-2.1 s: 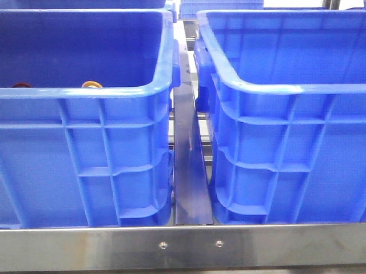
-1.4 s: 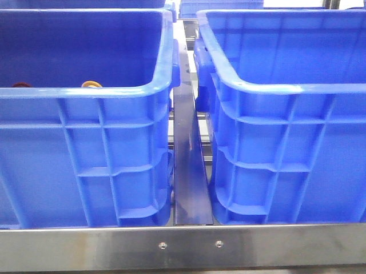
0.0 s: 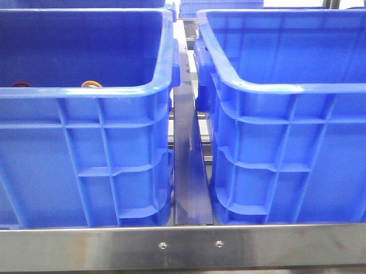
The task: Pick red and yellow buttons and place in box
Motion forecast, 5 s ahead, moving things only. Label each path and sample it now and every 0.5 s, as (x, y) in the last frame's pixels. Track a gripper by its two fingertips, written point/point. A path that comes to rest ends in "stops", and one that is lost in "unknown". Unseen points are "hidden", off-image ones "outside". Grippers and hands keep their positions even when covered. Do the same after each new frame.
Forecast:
red mushroom push button: (21, 92) (21, 92) hidden hidden (2, 13) (41, 9) (106, 2) (137, 1) (142, 2) stops
left gripper: outside (0, 81)/(26, 82) (0, 102)/(24, 101) (0, 73)/(18, 71) (0, 31)/(10, 28) outside outside outside outside outside outside

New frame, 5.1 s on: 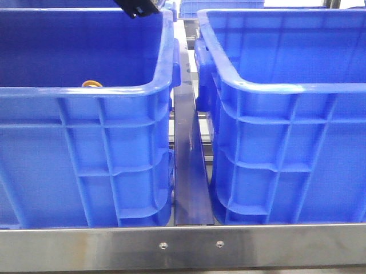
red mushroom push button: (142, 2) (142, 2) (142, 1) (144, 1) (205, 12) (286, 26) (290, 65) (290, 85) (292, 84) (294, 82) (294, 82)
right gripper: outside outside outside outside outside (278, 0)/(299, 5) (278, 46)/(299, 49) (277, 73)/(298, 75) (284, 63)/(315, 65) (293, 47)/(337, 49) (350, 7)/(365, 8)

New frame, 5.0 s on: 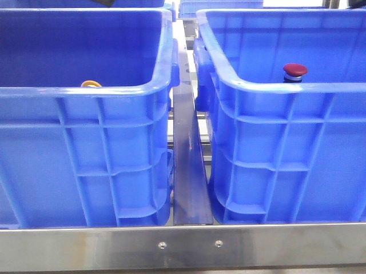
yellow push button: (90, 93) (90, 93) (90, 93) (90, 93) (90, 93) (90, 88) (115, 45) (139, 11) (157, 12) stops
left gripper: (109, 6)/(116, 0) outside (33, 73)/(75, 74) (43, 106)/(84, 104) (58, 108)/(89, 106) (65, 99)/(87, 97) (98, 51)/(116, 44) (126, 12)/(142, 1) (137, 11)/(152, 0) stops
right gripper: (350, 7)/(365, 8) outside outside outside outside outside outside outside outside outside (199, 9)/(202, 0)

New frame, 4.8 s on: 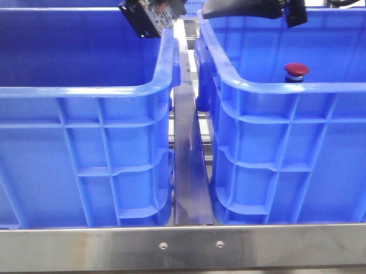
yellow push button: (156, 14) (156, 14) (172, 13) (287, 13) (343, 46) (358, 73) (359, 84) (357, 83) hidden hidden hidden
right gripper: (202, 14)/(206, 0) (194, 1)/(197, 0) (199, 1)/(201, 0) outside (360, 23)/(365, 27) (358, 49)/(365, 53) (356, 63)/(365, 68) (346, 64)/(365, 68) (339, 51)/(365, 55) (364, 19)/(365, 23) outside

